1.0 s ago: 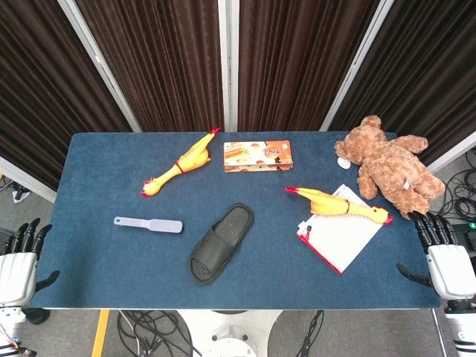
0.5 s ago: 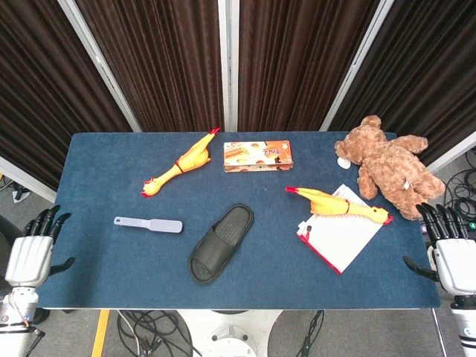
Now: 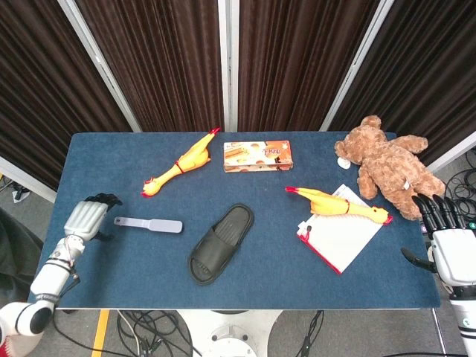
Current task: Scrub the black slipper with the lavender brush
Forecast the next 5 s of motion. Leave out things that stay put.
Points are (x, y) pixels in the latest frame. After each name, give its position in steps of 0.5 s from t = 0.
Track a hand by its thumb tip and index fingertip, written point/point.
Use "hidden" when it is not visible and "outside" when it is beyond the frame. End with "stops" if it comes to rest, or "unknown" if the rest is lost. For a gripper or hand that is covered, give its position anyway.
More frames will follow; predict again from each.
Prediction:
lavender brush: (150, 225) (150, 225) (150, 225) (151, 228) (151, 222) (158, 230) (175, 249) (187, 251) (189, 247) (191, 254) (189, 245)
left robot hand: (113, 237)/(122, 203) (130, 237)/(136, 211) (138, 240)/(144, 216) (141, 240)/(146, 221) (143, 232)/(145, 216) (150, 239)/(154, 223) (167, 256)/(172, 241) (180, 256)/(185, 242) (183, 252)/(187, 238) (184, 259)/(190, 246) (183, 251)/(188, 237)
right robot hand: (402, 249)/(412, 196) (405, 252)/(417, 199) (407, 253)/(419, 201) (410, 255)/(423, 203) (401, 255)/(412, 202) (348, 252)/(336, 204) (283, 242)/(252, 207) (254, 236)/(223, 213) (249, 236)/(221, 215) stops

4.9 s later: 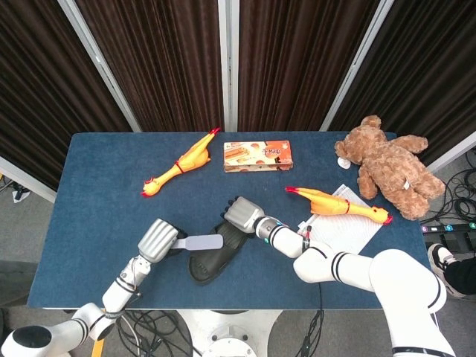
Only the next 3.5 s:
lavender brush: (189, 243) (191, 253) (194, 261) (186, 248) (173, 242) (159, 233) stops
left robot hand: (182, 249)/(187, 235) (186, 257)/(191, 245) (187, 265)/(192, 251) (181, 254)/(186, 241) (166, 248)/(171, 235) (154, 242)/(158, 224) (147, 246)/(152, 214) (101, 249)/(104, 199)
right robot hand: (249, 236)/(221, 215) (249, 236)/(221, 215) (251, 237)/(222, 215) (251, 236)/(221, 213) (255, 235)/(221, 210) (266, 230)/(231, 200) (304, 225)/(277, 185) (354, 231)/(342, 182)

